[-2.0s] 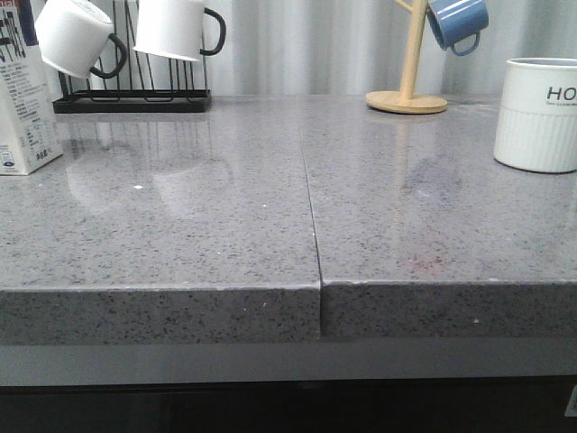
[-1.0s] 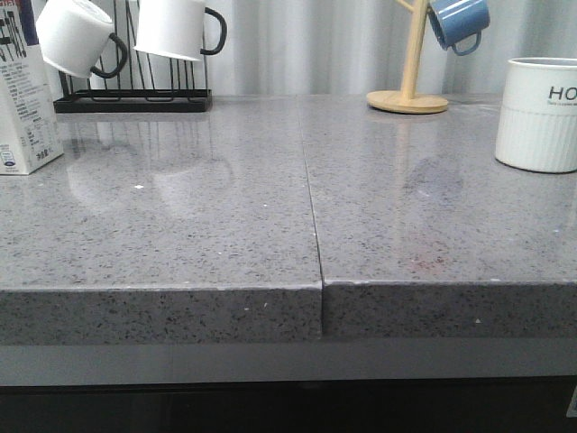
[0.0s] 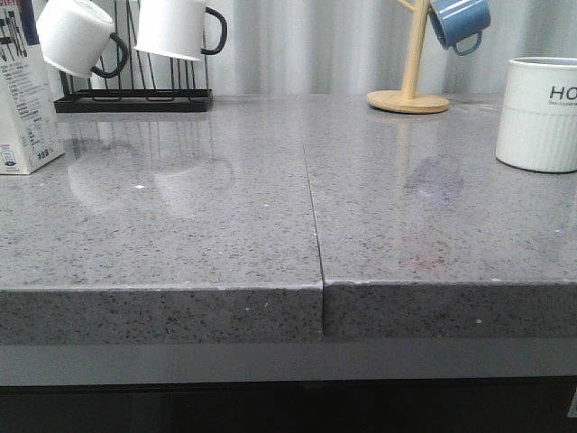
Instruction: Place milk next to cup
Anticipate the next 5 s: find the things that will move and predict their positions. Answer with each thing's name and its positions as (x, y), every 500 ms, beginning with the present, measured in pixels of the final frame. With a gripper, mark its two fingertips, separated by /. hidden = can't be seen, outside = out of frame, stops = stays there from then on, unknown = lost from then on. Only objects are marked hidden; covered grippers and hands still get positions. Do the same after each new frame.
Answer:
white HOME mug: (552, 115) (552, 115) (552, 115) (552, 115) (557, 113) (467, 82) (409, 89) (360, 105) (332, 117) stops
robot's right gripper: outside outside outside outside outside (540, 48)/(543, 48) (400, 56)/(404, 57) (379, 92)/(382, 93) (365, 106)/(382, 106) (371, 115)/(402, 116) (392, 90)/(428, 91)

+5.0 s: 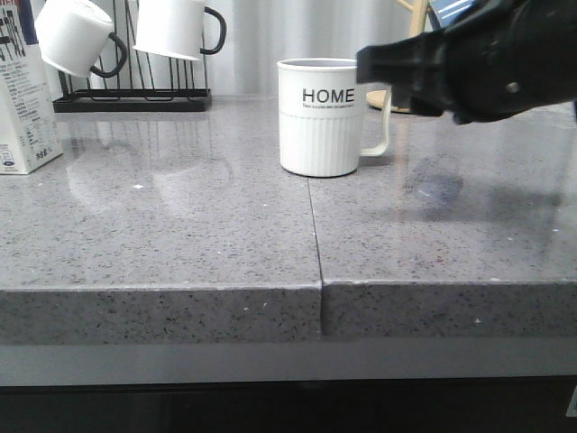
robot's left gripper: outside outside outside outside outside outside outside outside outside outside outside/(34, 107)
robot's right gripper: (391, 90)/(427, 91) outside outside outside outside stops

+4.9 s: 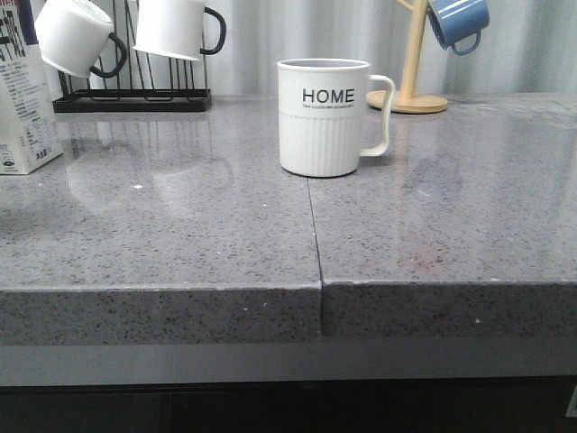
blue and white milk carton: (7, 82) (7, 82) (7, 82) (23, 80) (69, 69) (151, 48) (204, 64) (211, 71) (214, 82) stops
robot's left gripper: outside/(20, 100) outside/(63, 107) (16, 120)/(84, 106) (39, 117)/(75, 109) (123, 97)/(157, 89) (209, 62)/(242, 51) (260, 81)/(294, 69) (268, 90)/(303, 78) (246, 73)/(308, 53) (243, 83)/(318, 59) (149, 54)/(230, 33)

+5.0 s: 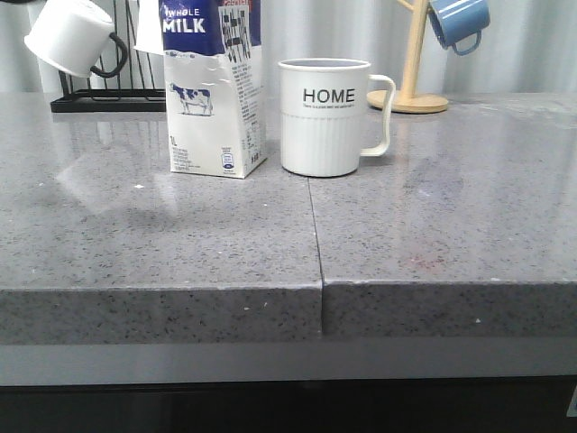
robot's left gripper: (152, 55)/(233, 34) outside outside outside outside outside outside outside outside outside outside

